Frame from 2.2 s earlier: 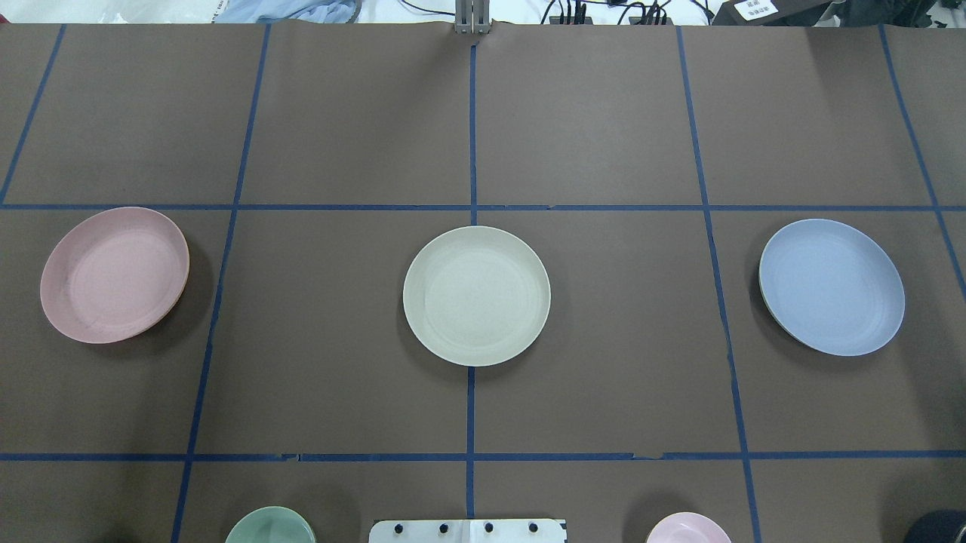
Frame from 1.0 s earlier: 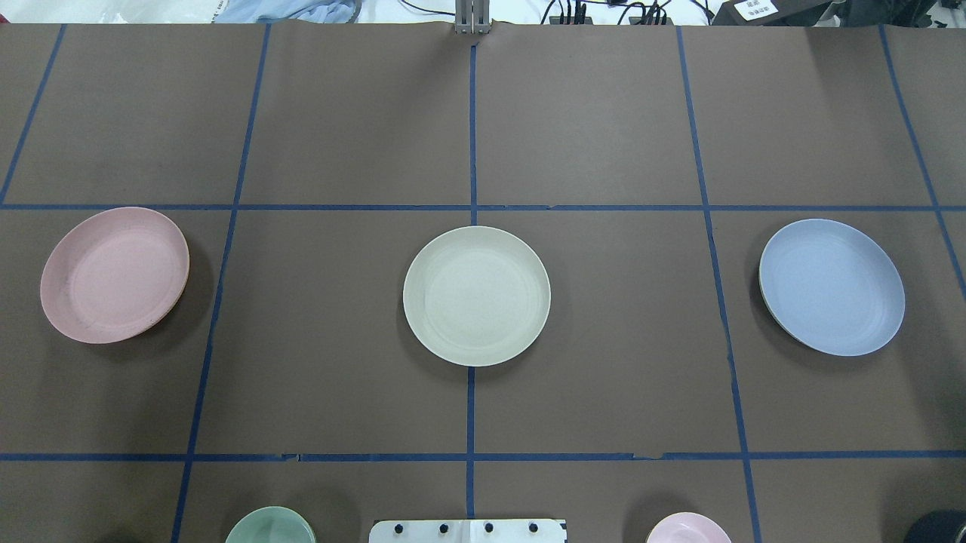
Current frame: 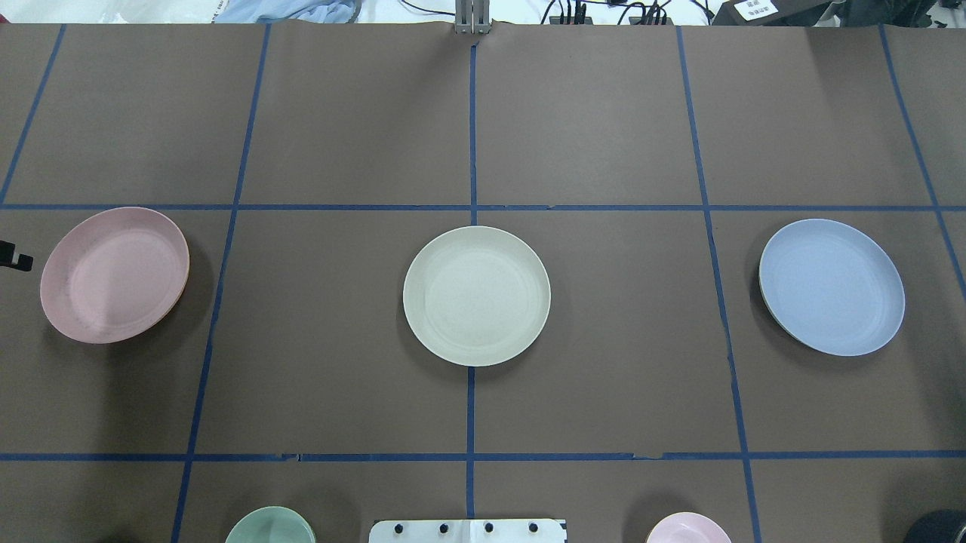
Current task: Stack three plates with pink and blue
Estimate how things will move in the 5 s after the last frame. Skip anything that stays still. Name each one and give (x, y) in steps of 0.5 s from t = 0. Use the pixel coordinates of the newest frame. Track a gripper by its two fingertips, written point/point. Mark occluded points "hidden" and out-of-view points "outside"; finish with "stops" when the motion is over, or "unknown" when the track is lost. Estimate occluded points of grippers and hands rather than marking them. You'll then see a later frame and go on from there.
pink plate: (115, 275) (117, 277) (119, 280) (115, 278) (111, 276) (133, 254) (154, 242) (181, 239) (254, 240) (351, 248) (445, 266)
blue plate: (832, 287) (832, 287) (832, 287) (832, 287) (832, 287) (832, 287) (832, 287) (832, 287) (829, 295) (825, 291) (812, 258)
robot's left gripper: outside/(37, 266) (29, 279)/(69, 278) (55, 283)/(74, 283) (58, 280)/(61, 280) (44, 272)/(46, 272) (62, 260)/(64, 259) (80, 249)/(82, 249) (108, 248)/(110, 248) (161, 251)/(163, 251) (281, 266)/(283, 265) (379, 286)/(381, 285)
robot's right gripper: outside outside outside outside (959, 270)/outside (908, 270)/(956, 262) (892, 274)/(939, 268) (883, 284)/(923, 278) (883, 290)/(901, 287) (882, 285)/(885, 284) (878, 252)/(879, 252)

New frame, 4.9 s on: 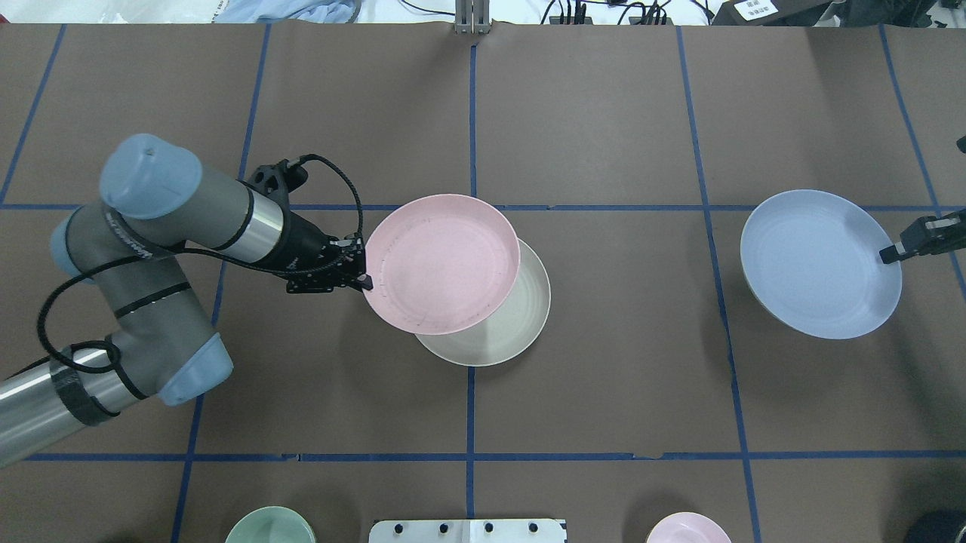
pink plate: (442, 264) (455, 275) (468, 286) (478, 294) (478, 294) (478, 294) (478, 294) (478, 294) hidden hidden hidden
blue plate: (821, 264) (783, 237) (745, 211) (695, 195) (595, 216) (506, 263) (482, 286) (475, 286) stops
robot's left gripper: (364, 283)/(366, 282) (401, 302)/(403, 301) (403, 310)/(414, 305) (348, 284)/(392, 261) (256, 245)/(302, 229) (189, 235)/(235, 224) (175, 234)/(221, 224) (174, 235)/(220, 225) (174, 238)/(220, 229) (137, 228)/(184, 223) outside/(22, 181)
robot's right gripper: (881, 260)/(883, 260) (863, 231)/(865, 232) (849, 217)/(851, 217) (764, 202)/(766, 203) (629, 236)/(632, 237) (565, 283)/(568, 284) (552, 290)/(554, 291) (543, 287)/(546, 288) (538, 276)/(570, 282) (596, 213)/(647, 229) (738, 184)/(792, 186)

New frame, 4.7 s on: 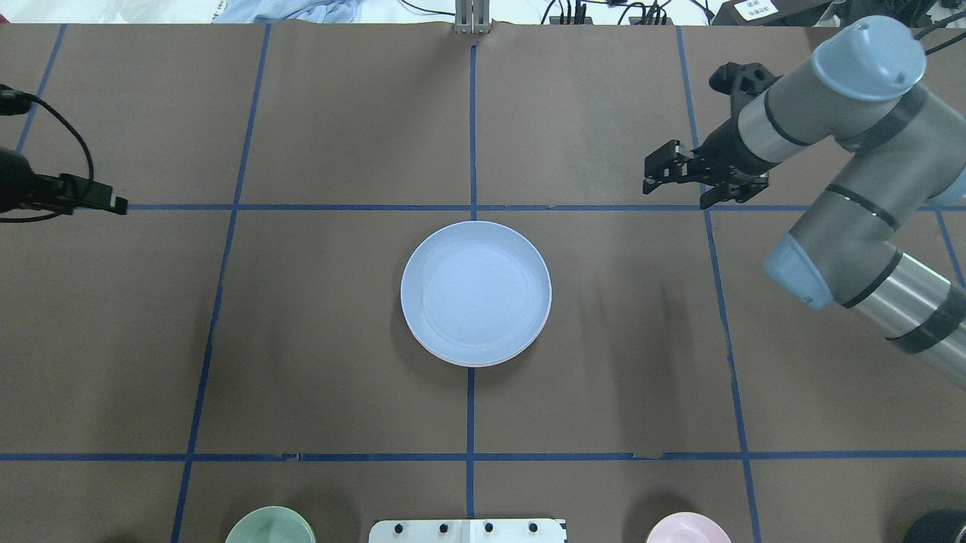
robot's left gripper: (71, 205)/(119, 207) outside outside outside outside outside outside outside outside stops
robot's right gripper: (652, 189)/(704, 202) (825, 188)/(880, 180) (928, 199)/outside outside outside outside outside stops

